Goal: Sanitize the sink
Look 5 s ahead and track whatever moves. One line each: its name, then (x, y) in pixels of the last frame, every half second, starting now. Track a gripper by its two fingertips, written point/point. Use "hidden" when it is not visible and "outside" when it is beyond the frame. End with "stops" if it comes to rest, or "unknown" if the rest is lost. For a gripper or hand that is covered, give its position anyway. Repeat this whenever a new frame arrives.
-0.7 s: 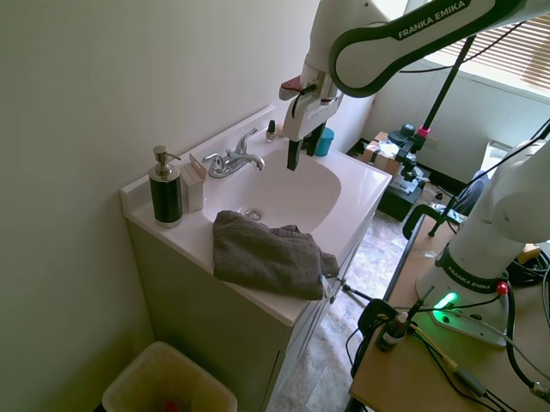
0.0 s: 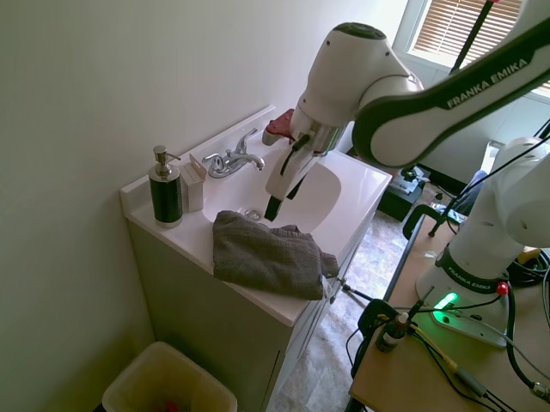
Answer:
gray towel: (270, 256) (271, 257) (273, 258) (276, 252) (280, 242) (272, 237) (285, 231) (298, 204) (297, 192) (285, 201) (275, 213)
gripper: (289, 197)/(271, 217) (280, 231)/(260, 254) (283, 244)/(263, 266) (285, 251)/(271, 267) (286, 234)/(276, 239) (273, 237)/(261, 240) (289, 233)/(281, 239) (303, 206)/(298, 213) (300, 188)/(296, 196) (286, 194)/(280, 202) (278, 220)/(271, 227)

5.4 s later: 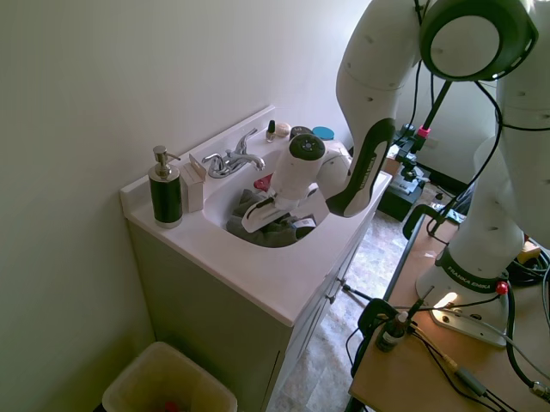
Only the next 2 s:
gray towel: (267, 222) (261, 229) (255, 230) (266, 236) (269, 260)
gripper: (269, 232)/(260, 236) (260, 239)/(249, 242) (251, 236)/(239, 237) (270, 239)/(260, 241) (273, 256)/(266, 262)

